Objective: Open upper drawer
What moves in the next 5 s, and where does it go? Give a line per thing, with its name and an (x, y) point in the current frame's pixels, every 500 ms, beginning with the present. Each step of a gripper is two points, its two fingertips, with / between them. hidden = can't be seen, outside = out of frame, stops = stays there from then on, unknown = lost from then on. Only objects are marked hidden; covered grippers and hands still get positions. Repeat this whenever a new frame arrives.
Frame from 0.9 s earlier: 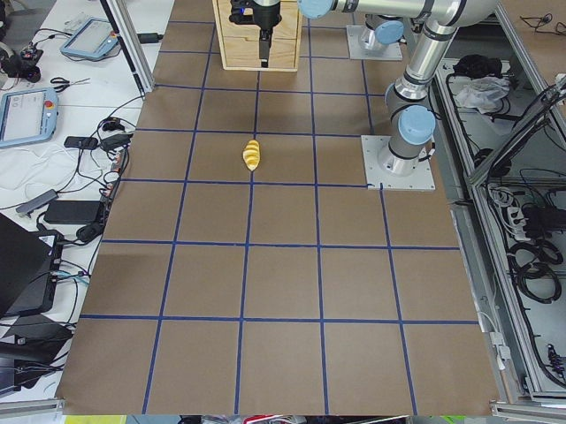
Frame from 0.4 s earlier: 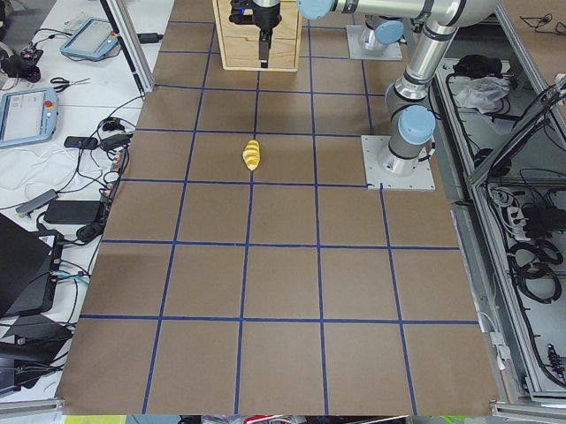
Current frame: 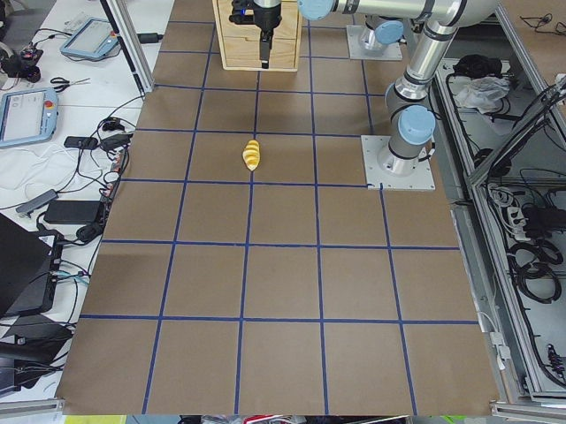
black robot gripper: (265, 69)/(265, 65) (265, 75)/(265, 71) (255, 71)/(255, 68) (254, 54)/(254, 50) (253, 40)/(253, 36) (253, 40)/(253, 37) (254, 41)/(254, 37) (253, 44)/(253, 41) (253, 48)/(253, 44) (252, 52)/(252, 48) (250, 57)/(250, 54)

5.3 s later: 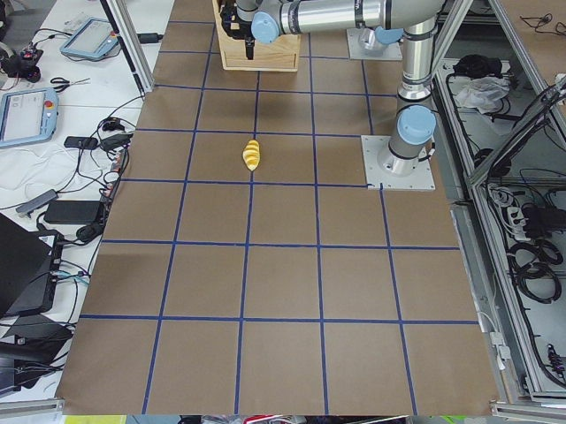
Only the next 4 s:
wooden drawer with black handle: (256, 26) (256, 30) (256, 33) (256, 37) stops
black robot gripper: (249, 60)/(249, 57) (248, 65)/(248, 61) (246, 69)/(246, 66) (245, 72)/(245, 69) (243, 71)/(243, 67) (246, 71)/(246, 67) (250, 68)/(250, 64) (255, 64)/(255, 60) (258, 61)/(258, 57)

